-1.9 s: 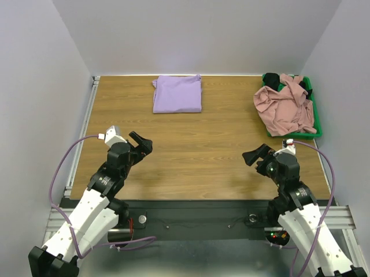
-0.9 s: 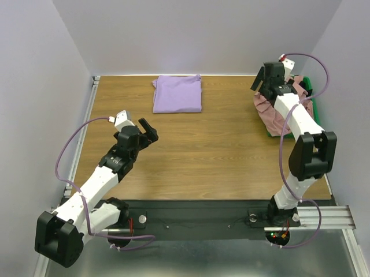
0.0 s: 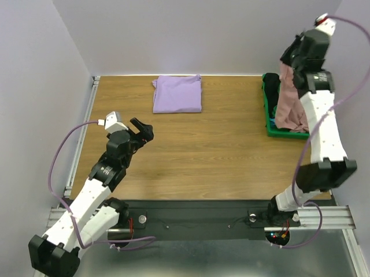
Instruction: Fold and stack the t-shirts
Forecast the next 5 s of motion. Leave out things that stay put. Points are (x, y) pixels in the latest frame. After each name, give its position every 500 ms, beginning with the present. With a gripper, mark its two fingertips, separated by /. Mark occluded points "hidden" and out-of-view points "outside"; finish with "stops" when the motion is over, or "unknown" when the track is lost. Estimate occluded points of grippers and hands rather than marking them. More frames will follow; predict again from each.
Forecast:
pink printed t-shirt: (294, 101) (222, 103) (165, 123) (191, 148) (199, 156) (199, 156) (199, 155) (211, 110) (203, 114) (201, 84) (195, 75)
robot's left gripper: (135, 135)/(151, 126) (128, 140)/(142, 129) (118, 149)/(130, 134) (135, 147)/(149, 135) (172, 126)/(187, 120) (193, 131)/(206, 128) (196, 129)/(196, 129) (159, 78)/(160, 78) (123, 59)/(123, 59) (148, 16)/(148, 16) (118, 6)/(118, 6)
robot's right gripper: (285, 49)/(285, 49) (188, 37)/(188, 37) (217, 69)/(217, 69) (255, 138)/(255, 138) (252, 141)/(252, 141) (254, 143)/(254, 143) (256, 141)/(256, 141) (286, 86)/(286, 86) (298, 60)/(298, 60) (256, 28)/(256, 28) (287, 33)/(287, 33)

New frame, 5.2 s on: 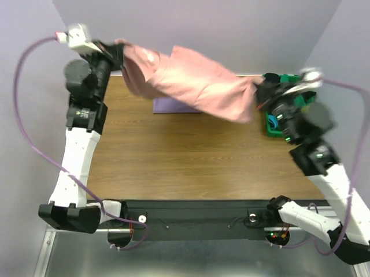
pink printed t-shirt: (191, 81) (183, 132) (175, 138) (172, 140) (171, 140) (176, 139) (184, 137) stops
folded purple t-shirt: (177, 95) (177, 95) (178, 96) (178, 96) (178, 96) (181, 97) (198, 100) stops
robot's left gripper: (122, 43)/(122, 43) (124, 135)/(124, 134) (109, 136)/(109, 136) (100, 151)/(111, 133) (125, 150)/(138, 137) (135, 128)/(149, 118) (139, 109)/(153, 100) (137, 120)/(152, 111) (169, 189)/(187, 187) (176, 204)/(192, 203) (178, 203)/(192, 202)
robot's right gripper: (250, 81)/(250, 81) (201, 187)/(201, 187) (195, 191)/(195, 191) (178, 187)/(193, 183) (204, 125)/(220, 128) (227, 128)/(243, 135) (239, 139)/(255, 146) (238, 131)/(254, 137) (240, 134)/(256, 142) stops

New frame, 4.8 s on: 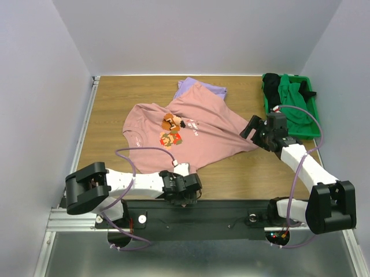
pink printed t-shirt: (184, 137) (184, 137) (185, 129) (183, 127) (183, 126) (183, 126) (182, 126) (167, 106) (171, 126) (178, 159) (187, 160)
robot's left gripper: (178, 202)/(194, 201) (180, 201)/(181, 200) (150, 163)/(150, 163) (135, 149)/(135, 149) (136, 151)/(136, 151) (135, 150)/(135, 150) (135, 150)/(135, 150) (103, 96)/(103, 96) (38, 81)/(38, 81) (97, 57)/(97, 57) (147, 106)/(147, 106)
robot's right gripper: (241, 134)/(257, 142) (241, 134)/(257, 142) (247, 136)/(263, 146) (244, 150)/(259, 159) (233, 150)/(246, 156) (234, 148)/(239, 150) (235, 148)/(235, 148) (264, 82)/(264, 82) (341, 66)/(341, 66) (286, 83)/(286, 83) (259, 126)/(259, 126)

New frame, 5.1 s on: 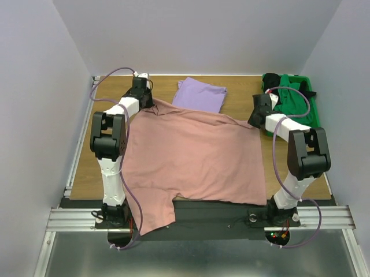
pink printed t-shirt: (188, 160) (188, 160) (189, 164) (189, 167) stops
robot's left gripper: (151, 103)/(151, 103) (149, 101)/(149, 101) (149, 132)/(149, 132) (145, 136)/(145, 136) (144, 152)/(144, 152) (139, 162)/(148, 156) (136, 147)/(152, 136) (143, 140)/(157, 130) (144, 136)/(156, 126) stops
robot's right gripper: (255, 123)/(255, 123) (252, 113)/(252, 113) (255, 117)/(255, 117) (258, 121)/(258, 121) (260, 127)/(260, 127) (258, 139)/(266, 141) (243, 133)/(261, 137) (185, 161)/(197, 156) (158, 163)/(167, 158) (157, 157)/(163, 154) (159, 156)/(159, 156)

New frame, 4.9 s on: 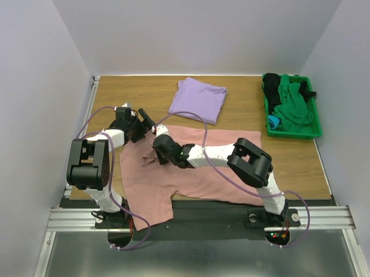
pink printed t-shirt: (188, 170) (188, 170) (188, 170) (187, 170) (186, 168) (185, 161) (190, 146) (191, 143) stops
folded purple t-shirt: (198, 100) (198, 100) (198, 100) (198, 100) (198, 100) (198, 100) (198, 94) (198, 91) stops
robot's left gripper: (144, 136)/(157, 126) (144, 136)/(156, 126) (143, 136)/(156, 126) (141, 137)/(154, 127) (140, 136)/(154, 126) (141, 129)/(155, 119) (146, 118)/(159, 109) (149, 114)/(161, 105) (144, 132)/(159, 123) (151, 179)/(169, 170) (152, 189)/(165, 182)
robot's right gripper: (159, 156)/(160, 155) (161, 155)/(162, 154) (171, 162)/(175, 159) (189, 143)/(208, 141) (226, 130)/(244, 135) (233, 125)/(250, 130) (237, 109)/(253, 114) (239, 107)/(255, 111) (244, 110)/(262, 116) (245, 141)/(261, 149) (245, 143)/(261, 151)

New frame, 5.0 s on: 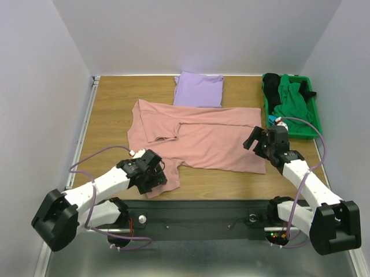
pink printed t-shirt: (191, 143) (193, 141) (193, 141) (193, 141) (194, 139) (195, 136) (195, 130) (196, 128) stops
robot's left gripper: (151, 190)/(165, 182) (160, 185)/(160, 185) (159, 182)/(159, 182) (160, 182)/(160, 182) (164, 172)/(164, 172) (161, 156)/(161, 156) (157, 137)/(157, 137) (158, 126)/(158, 126) (156, 119)/(156, 119) (145, 114)/(160, 105) (153, 129)/(169, 121)
robot's right gripper: (245, 143)/(261, 151) (247, 146)/(264, 154) (252, 151)/(267, 162) (250, 163)/(264, 176) (258, 167)/(258, 167) (258, 155)/(258, 155) (259, 142)/(259, 142) (259, 135)/(259, 135) (259, 130)/(259, 130) (247, 119)/(262, 125) (235, 132)/(251, 138)

